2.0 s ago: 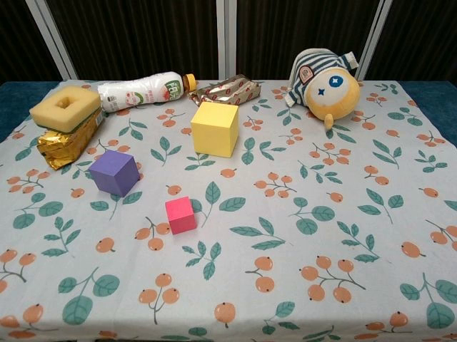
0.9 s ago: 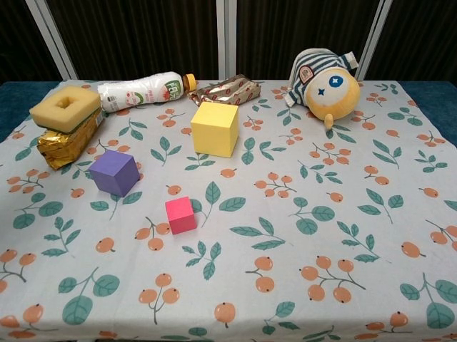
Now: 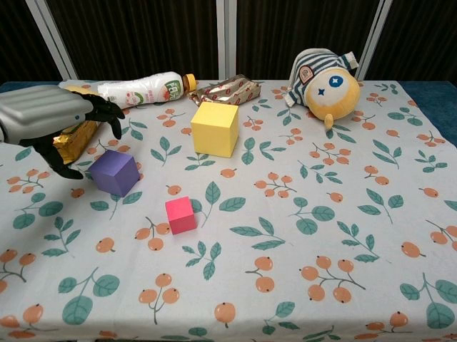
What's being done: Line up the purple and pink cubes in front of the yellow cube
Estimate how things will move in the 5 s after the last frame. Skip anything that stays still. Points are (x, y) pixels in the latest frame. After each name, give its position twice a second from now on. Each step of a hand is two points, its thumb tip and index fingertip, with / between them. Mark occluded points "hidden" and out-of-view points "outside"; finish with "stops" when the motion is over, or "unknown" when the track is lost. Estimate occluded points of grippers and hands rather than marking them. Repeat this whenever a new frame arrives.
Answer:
purple cube: (114, 173) (116, 172) (128, 167) (174, 159) (209, 166) (224, 164) (222, 167) (222, 167) (222, 166) (217, 165) (209, 163)
five-fingered robot hand: (81, 177)/(119, 137) (101, 182)/(129, 149) (114, 177)/(141, 147) (155, 166)/(190, 144) (190, 170)/(228, 154) (209, 167)/(252, 146) (225, 165)/(289, 124) (242, 175)/(302, 133) (235, 178)/(295, 142) (217, 175)/(278, 143) (200, 175)/(257, 144)

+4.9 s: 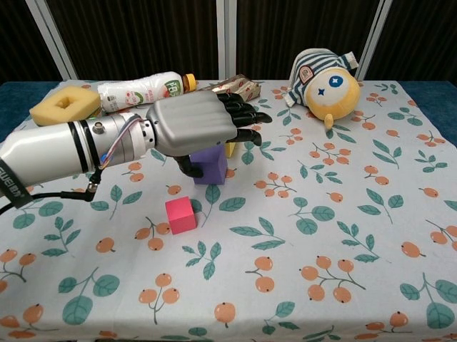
purple cube: (208, 163) (211, 164) (210, 164) (216, 160) (216, 159) (216, 159) (216, 159) (214, 158) (208, 153) stops
five-fingered robot hand: (201, 175)/(258, 144) (195, 176)/(256, 143) (191, 172)/(251, 139) (198, 167)/(256, 133) (206, 175)/(265, 138) (235, 175)/(293, 133) (245, 163)/(299, 120) (242, 155)/(293, 113) (231, 151)/(280, 112) (232, 152)/(280, 116) (232, 159)/(282, 124)

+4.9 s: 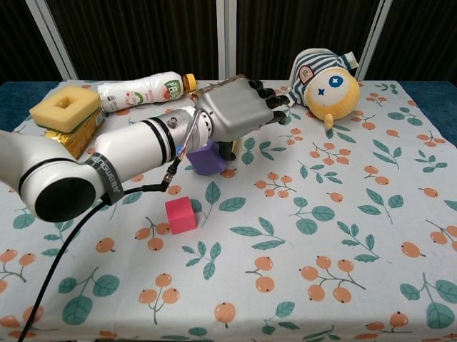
pink cube: (181, 215) (181, 215) (181, 215) (181, 215) (181, 215) (181, 215) (181, 215) (181, 215) (181, 215) (179, 207) (190, 190)
five-fingered robot hand: (233, 158)/(282, 123) (230, 164)/(282, 128) (236, 162)/(294, 119) (214, 164)/(275, 119) (213, 161)/(271, 114) (210, 162)/(273, 109) (173, 191)/(237, 150) (149, 214)/(212, 189) (147, 222)/(203, 203) (156, 212)/(194, 202) (175, 191)/(204, 186)

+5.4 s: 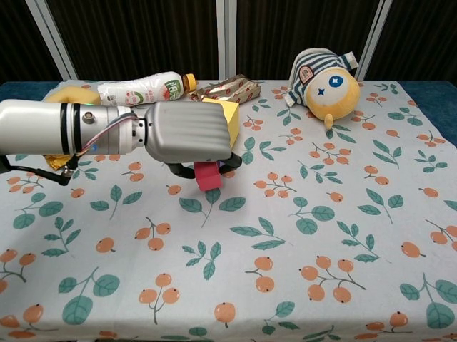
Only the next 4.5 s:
five-fingered robot hand: (193, 175)/(221, 171) (193, 173)/(220, 167) (194, 174)/(239, 152) (210, 174)/(275, 126) (225, 179)/(293, 124) (211, 182)/(280, 135) (204, 180)/(272, 136) (193, 171)/(258, 122) (169, 148)/(221, 71) outside

